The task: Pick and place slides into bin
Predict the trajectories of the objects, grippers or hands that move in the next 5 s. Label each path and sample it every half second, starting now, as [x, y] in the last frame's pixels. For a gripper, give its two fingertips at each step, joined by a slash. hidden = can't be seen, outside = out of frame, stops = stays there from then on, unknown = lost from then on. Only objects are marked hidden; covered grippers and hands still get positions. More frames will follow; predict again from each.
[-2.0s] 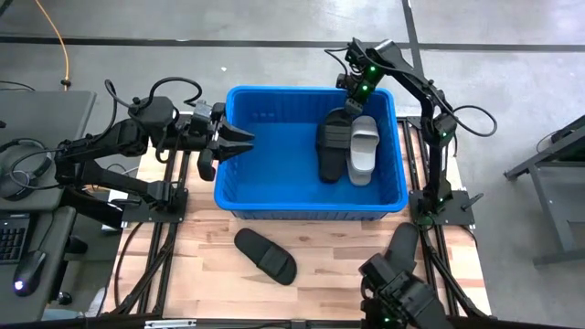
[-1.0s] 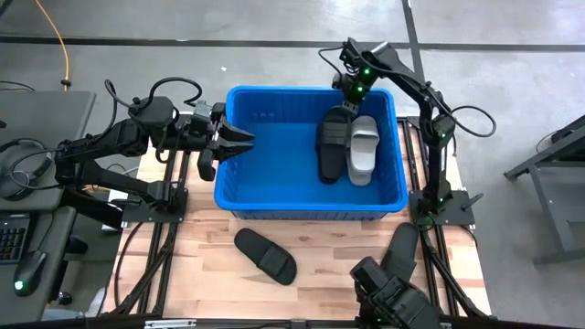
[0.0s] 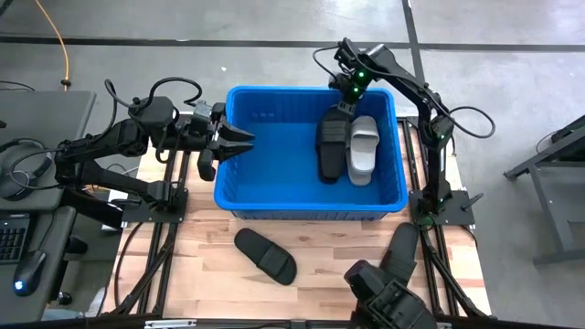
robot's left gripper: [255, 139]/[254, 147] [255, 139]/[254, 147] [255, 141]/[254, 149] [255, 147]/[253, 155] [253, 154]/[250, 163] [252, 159]/[248, 167] [252, 161]/[248, 169] [252, 162]/[248, 170] [253, 158]/[250, 167] [254, 153]/[252, 162] [254, 154]/[252, 162]
robot's right gripper: [338, 111]/[340, 106] [334, 94]/[335, 89] [330, 115]/[332, 109] [330, 120]/[332, 114] [330, 120]/[332, 116] [310, 122]/[313, 117] [292, 117]/[294, 112] [347, 91]/[349, 86] [354, 105]/[355, 100] [343, 136]/[347, 130] [338, 145]/[341, 135]

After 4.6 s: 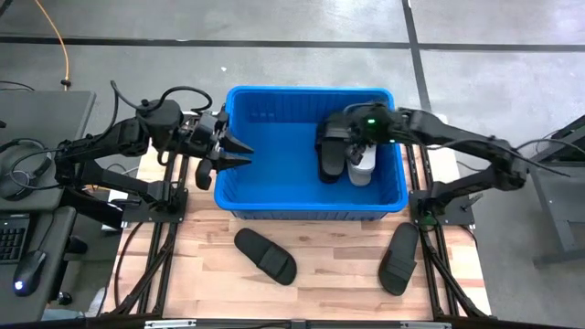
robot's left gripper: [254, 153]/[252, 162] [254, 154]/[252, 162] [254, 154]/[252, 162] [254, 154]/[252, 162] [253, 155]/[252, 163] [253, 156]/[252, 163] [253, 156]/[252, 163] [253, 157]/[251, 165] [245, 176]/[243, 182] [235, 223]/[231, 230] [230, 244]/[227, 252]
robot's right gripper: [342, 140]/[346, 133] [338, 143]/[341, 133] [336, 136]/[338, 127] [334, 135]/[334, 133] [330, 139]/[330, 139] [332, 141]/[332, 137] [332, 144]/[333, 137] [334, 137]/[337, 130] [352, 194]/[351, 190] [363, 248]/[364, 243] [386, 275]/[389, 269]

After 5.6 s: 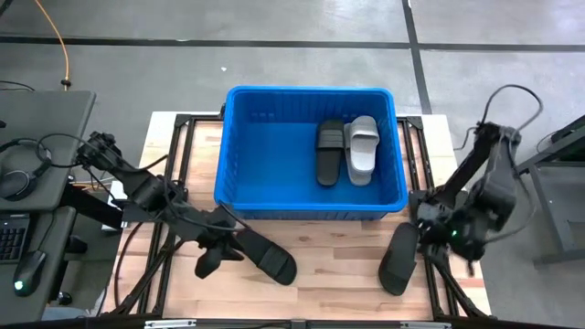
black slide sandal: [399, 259] [399, 259] [399, 259] [399, 259] [399, 259] [398, 259] [393, 263] [376, 239] [348, 198] [320, 167] [308, 156]
robot's left gripper: [244, 251]/[243, 258] [250, 251]/[251, 257] [251, 248]/[253, 254] [251, 248]/[253, 254] [251, 248]/[253, 254] [251, 248]/[252, 254] [251, 249]/[252, 255] [251, 248]/[252, 255] [263, 245]/[261, 255] [267, 192]/[269, 201] [257, 164]/[259, 177]
robot's right gripper: [417, 252]/[419, 245] [423, 250]/[423, 246] [413, 262]/[413, 255] [410, 264]/[411, 254] [407, 267]/[408, 257] [405, 270]/[405, 262] [402, 273]/[402, 273] [392, 266]/[392, 266] [350, 206]/[350, 206] [314, 177]/[314, 177] [299, 168]/[299, 168]

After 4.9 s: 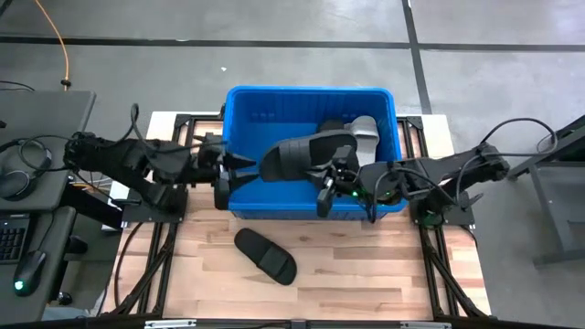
black slide sandal: [308, 156] [306, 156] [303, 154] [303, 154] [303, 153] [303, 158] [299, 163] [303, 170] [302, 178] stops
robot's left gripper: [257, 166]/[260, 177] [257, 161]/[261, 180] [256, 155]/[261, 170] [259, 157]/[261, 166] [260, 159]/[260, 162] [258, 157]/[258, 158] [254, 161]/[254, 161] [259, 162]/[260, 162] [263, 172]/[263, 172] stops
robot's right gripper: [301, 170]/[301, 170] [296, 165]/[296, 165] [294, 166]/[294, 166] [293, 167]/[293, 167] [292, 166]/[293, 164] [316, 160]/[319, 154] [328, 150]/[331, 141] [326, 155]/[327, 146] [312, 170]/[309, 157] [304, 182]/[300, 172] [299, 180]/[298, 177]

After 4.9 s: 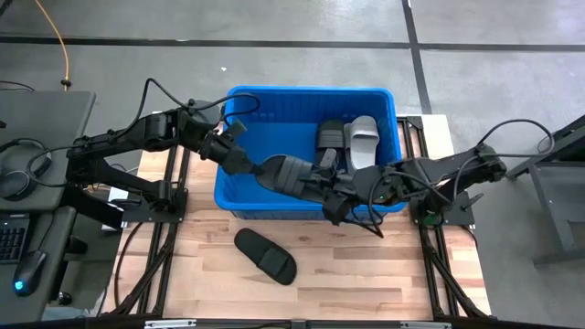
black slide sandal: [301, 180] [301, 180] [316, 168] [309, 161] [300, 159] [284, 146] [287, 151] [294, 153] [295, 149] stops
robot's left gripper: [263, 173]/[263, 173] [262, 175]/[262, 175] [263, 156]/[267, 157] [260, 122]/[262, 129] [224, 124]/[225, 129] [220, 132]/[219, 137] [219, 139]/[218, 143] [219, 141]/[218, 146] [218, 143]/[217, 149] stops
robot's right gripper: [300, 181]/[299, 176] [299, 176]/[299, 176] [317, 162]/[317, 162] [325, 149]/[325, 149] [298, 140]/[298, 140] [284, 130]/[284, 130] [290, 137]/[290, 137] [297, 140]/[297, 140] [299, 134]/[299, 134] [298, 136]/[298, 136] [297, 139]/[299, 133]

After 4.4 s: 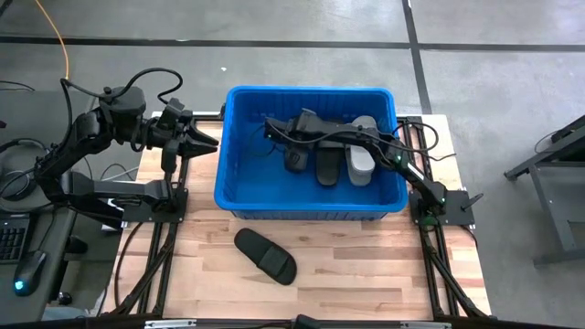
robot's left gripper: [218, 145]/[217, 150] [218, 145]/[217, 150] [218, 147]/[216, 152] [211, 166]/[209, 170] [194, 175]/[193, 178] [219, 127]/[216, 132] [249, 210]/[237, 216] [250, 273]/[244, 281] [250, 268]/[247, 276] [249, 262]/[249, 268] [258, 271]/[262, 276]
robot's right gripper: [299, 134]/[299, 134] [297, 138]/[300, 133] [295, 152]/[297, 145] [279, 143]/[283, 136] [292, 178]/[293, 169] [318, 198]/[319, 188] [336, 210]/[337, 198] [363, 234]/[362, 222] [401, 233]/[402, 219] [401, 217]/[402, 211] [401, 210]/[401, 202]

